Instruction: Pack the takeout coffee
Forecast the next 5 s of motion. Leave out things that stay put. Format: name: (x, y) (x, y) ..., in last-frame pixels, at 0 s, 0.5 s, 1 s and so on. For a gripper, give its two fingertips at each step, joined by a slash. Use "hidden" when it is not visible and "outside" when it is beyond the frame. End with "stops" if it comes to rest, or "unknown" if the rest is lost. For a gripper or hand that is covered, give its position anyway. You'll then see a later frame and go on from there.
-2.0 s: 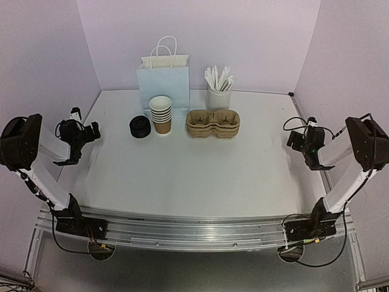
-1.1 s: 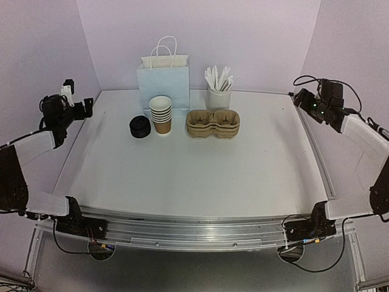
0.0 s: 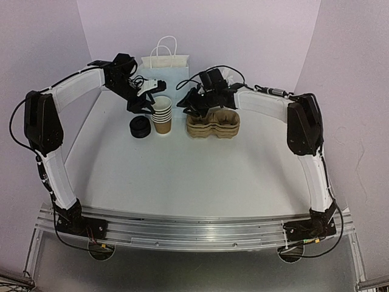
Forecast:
brown paper cup: (160, 108) (160, 108) (159, 107) (158, 107) (158, 105) (158, 102) (157, 99) (155, 98) (156, 106) (171, 149) (173, 151)
left gripper: (155, 113)/(155, 103) (160, 114)/(159, 107) (160, 112)/(159, 107) (159, 110)/(159, 108) (161, 107)/(160, 106) (161, 104)/(160, 103) (159, 99)/(159, 98) (155, 98)/(155, 96) (152, 111)/(152, 109) (166, 154)/(166, 151) (164, 163)/(167, 155)
right gripper: (183, 111)/(176, 105) (177, 112)/(172, 106) (177, 114)/(172, 109) (176, 116)/(172, 111) (172, 108)/(168, 102) (170, 104)/(166, 97) (170, 102)/(165, 93) (175, 95)/(168, 85) (192, 89)/(181, 77) (212, 110)/(196, 100) (213, 119)/(196, 110)

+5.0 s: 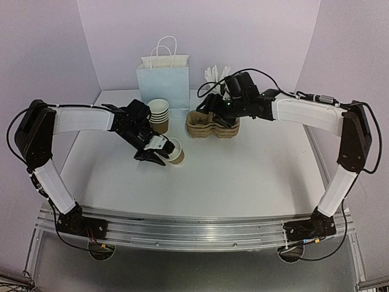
left gripper: (165, 165)/(169, 158) (143, 128)/(144, 117) (131, 109)/(132, 104) (136, 112)/(137, 104) (137, 121)/(142, 113) (140, 118)/(145, 112) (141, 118)/(145, 113) (140, 117)/(145, 114) (141, 117)/(144, 115) (141, 116)/(143, 114) (140, 113)/(141, 112)
right gripper: (213, 119)/(196, 110) (212, 118)/(196, 110) (211, 117)/(195, 109) (210, 120)/(194, 112) (209, 123)/(192, 115) (208, 125)/(191, 118) stops

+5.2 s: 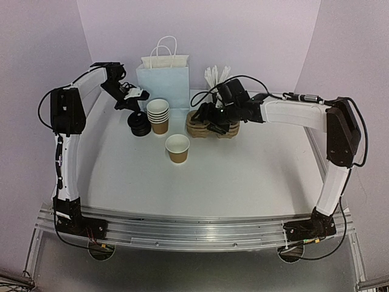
black cup lid: (138, 120) (136, 115) (133, 115) (151, 125) (176, 129) (177, 139) (176, 140) (176, 141) (176, 143) stops
left gripper: (139, 112)/(140, 111) (136, 107)/(137, 106) (133, 107)/(135, 106) (151, 115)/(153, 114) (173, 120)/(175, 119) (174, 129)/(176, 128) (173, 130)/(175, 129) (172, 132)/(173, 131) (172, 135)/(174, 134) stops
right gripper: (207, 127)/(191, 119) (206, 125)/(190, 117) (205, 125)/(189, 116) (201, 122)/(187, 114) (200, 121)/(192, 116) (192, 133)/(184, 128) (189, 136)/(180, 129) (186, 137)/(179, 131) (185, 138)/(179, 134) stops

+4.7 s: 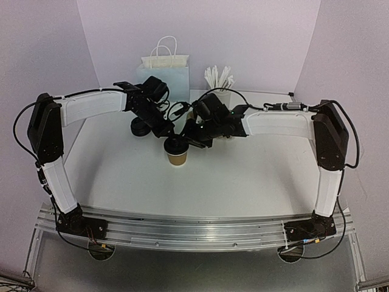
left gripper: (173, 136)/(174, 135) (173, 138)/(175, 137) (172, 138)/(175, 136) (164, 138)/(167, 136) (161, 144)/(162, 132) (167, 151)/(168, 138) (170, 155)/(171, 142) stops

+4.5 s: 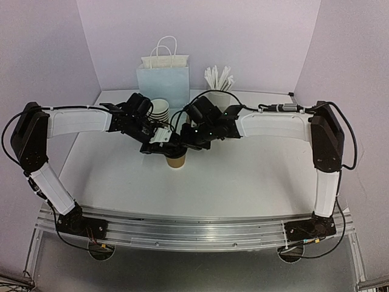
left gripper: (171, 155)/(173, 143) (170, 155)/(173, 143) (169, 155)/(174, 144) (163, 148)/(167, 135) (157, 138)/(160, 121) (159, 151)/(164, 133) (162, 151)/(167, 134) (163, 152)/(166, 141) (162, 152)/(165, 144) stops
right gripper: (181, 145)/(179, 141) (181, 145)/(179, 141) (181, 144)/(179, 141) (179, 142)/(175, 140) (177, 144)/(171, 138) (185, 165)/(174, 149) stops

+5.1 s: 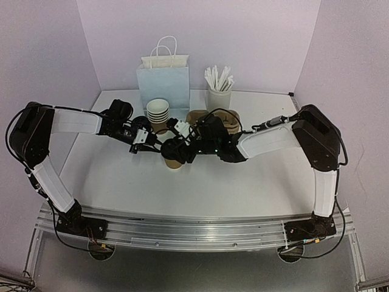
brown paper cup: (173, 154) (173, 154) (172, 154) (170, 152) (155, 150) (151, 149) (152, 147) stops
black cup lid: (173, 150) (172, 150) (171, 150) (169, 148) (154, 146) (150, 145) (151, 143) stops
left gripper: (162, 152)/(163, 145) (161, 155)/(163, 143) (158, 156)/(160, 141) (146, 148)/(147, 130) (137, 138)/(133, 121) (135, 134)/(130, 118) (135, 132)/(130, 115) (135, 129)/(131, 113) (140, 98)/(133, 82) (151, 62)/(143, 46) (160, 61)/(157, 53)
right gripper: (183, 164)/(175, 151) (181, 164)/(173, 152) (179, 165)/(172, 152) (176, 162)/(170, 151) (159, 161)/(155, 148) (153, 161)/(148, 147) (152, 159)/(145, 146) (151, 158)/(141, 145) (158, 146)/(145, 132) (178, 131)/(164, 114) (189, 140)/(177, 125)

